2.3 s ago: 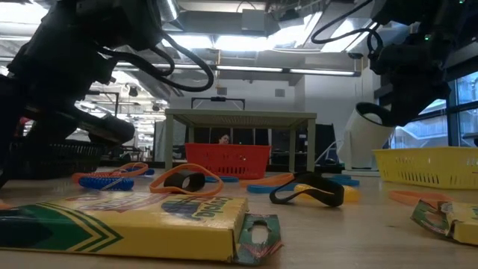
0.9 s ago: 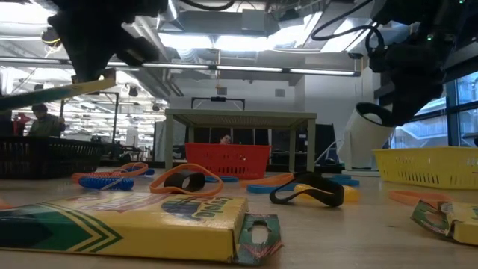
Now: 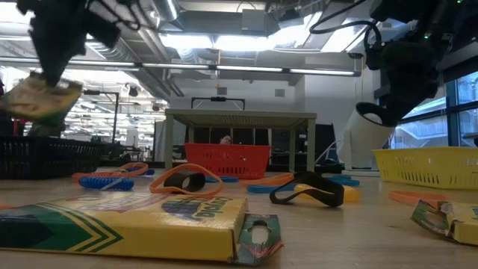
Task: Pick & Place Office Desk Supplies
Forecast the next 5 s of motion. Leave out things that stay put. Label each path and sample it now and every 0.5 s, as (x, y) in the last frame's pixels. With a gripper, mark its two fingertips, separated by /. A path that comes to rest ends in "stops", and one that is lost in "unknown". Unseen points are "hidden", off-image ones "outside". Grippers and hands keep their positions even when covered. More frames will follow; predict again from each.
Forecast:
yellow and green crayon box: (37, 100) (39, 123) (38, 139) (37, 153) hidden hidden hidden hidden hidden hidden hidden
robot's left gripper: (49, 87)/(49, 87) (50, 113)/(50, 113) (47, 138)/(47, 138) (53, 143)/(52, 143) (50, 143)/(49, 142) (64, 124)/(49, 119) (136, 109)/(145, 102) (129, 145)/(139, 141) (121, 154)/(133, 153) (110, 180)/(122, 183) (109, 189)/(113, 191)

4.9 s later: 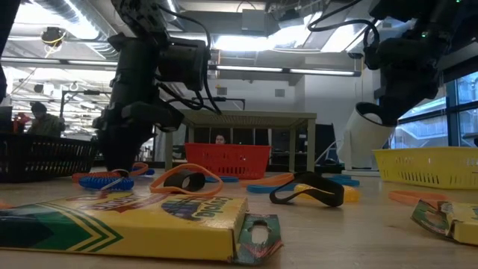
orange rubber band: (131, 170) (131, 170) (161, 146) (192, 123) (219, 119) (223, 126) (221, 132) (220, 135) (225, 135) hidden hidden
robot's left gripper: (108, 188)/(114, 191) (112, 185)/(112, 185) (134, 143)/(134, 143) (174, 112)/(174, 112) (219, 118)/(219, 118) (215, 136)/(215, 136) (215, 138)/(215, 138) (215, 138)/(215, 138) (225, 128)/(228, 123) (199, 102)/(200, 93) (150, 121)/(143, 116)
robot's right gripper: (383, 118)/(388, 122) (383, 118)/(388, 122) (383, 118)/(388, 123) (384, 118)/(388, 123) (378, 115)/(383, 120) stops

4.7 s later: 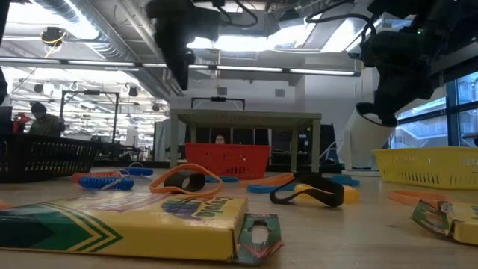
blue coil keychain: (137, 171) (137, 171) (137, 171) (136, 170) (130, 164) (148, 118) (181, 54) hidden hidden hidden hidden
robot's left gripper: (183, 90)/(179, 83) (144, 136)/(138, 133) (140, 157)/(133, 159) (137, 182)/(130, 185) (128, 189)/(128, 189) (139, 131)/(139, 131) outside outside outside outside outside
robot's right gripper: (375, 113)/(380, 119) (375, 113)/(381, 119) (376, 112)/(382, 119) (373, 111)/(379, 118) (372, 110)/(379, 118) (346, 87)/(350, 98) outside/(298, 5) outside/(290, 1) outside outside outside

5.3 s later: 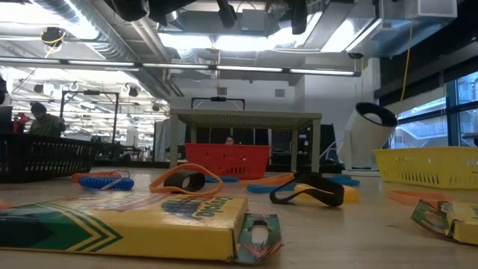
blue coil keychain: hidden hidden hidden (390, 75) (421, 118) (428, 130) (433, 136) (434, 143) hidden hidden hidden
orange coil keychain: (97, 177) (97, 177) (97, 177) (97, 177) (97, 177) (97, 177) (97, 177) (95, 177) (90, 177) (86, 166) (130, 99)
robot's left gripper: outside outside outside (163, 62)/(160, 49) (123, 111)/(116, 103) (92, 149)/(80, 146) (89, 173)/(74, 172) (85, 186)/(71, 187) (81, 187)/(77, 187) (74, 169)/(73, 169) (135, 82)/(134, 82)
robot's right gripper: outside outside (291, 18)/(292, 19) (401, 78)/(402, 79) (427, 125)/(428, 125) (439, 135)/(440, 135) (441, 140)/(442, 141) (438, 142)/(446, 145) (432, 141)/(451, 147) (421, 136)/(439, 144) (349, 52)/(356, 71)

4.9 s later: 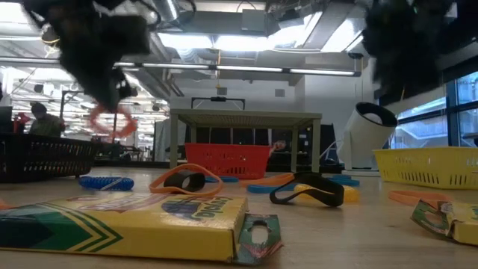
orange coil keychain: (113, 121) (197, 11) (200, 7) (205, 4) (211, 1) (212, 1) (206, 0) hidden hidden hidden hidden
robot's left gripper: (114, 107)/(114, 107) outside outside outside outside outside outside outside outside outside outside
robot's right gripper: (371, 80)/(381, 95) outside/(298, 13) outside/(246, 13) outside/(222, 11) outside/(219, 6) outside/(218, 2) outside outside outside/(214, 2) outside outside

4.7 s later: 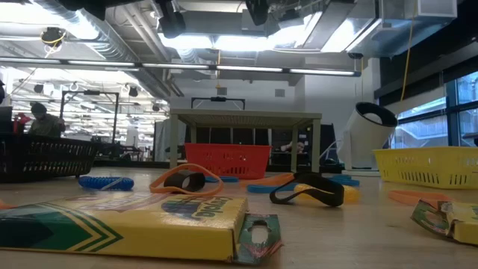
orange coil keychain: hidden hidden hidden (382, 69) (423, 114) (449, 146) hidden hidden hidden hidden hidden
robot's left gripper: outside outside (196, 1)/outside (164, 63)/(159, 49) (141, 99)/(133, 85) (145, 96)/(135, 81) (144, 96)/(136, 81) (145, 96)/(136, 81) (151, 100)/(143, 87) (153, 102)/(146, 89) (154, 104)/(148, 92)
robot's right gripper: outside outside (291, 19)/(291, 20) (394, 82)/(395, 83) (444, 138)/(445, 138) (450, 149)/(452, 150) (448, 146)/(455, 149) (420, 99)/(419, 110) (476, 93)/(452, 110) outside/(470, 140) outside/(474, 167)

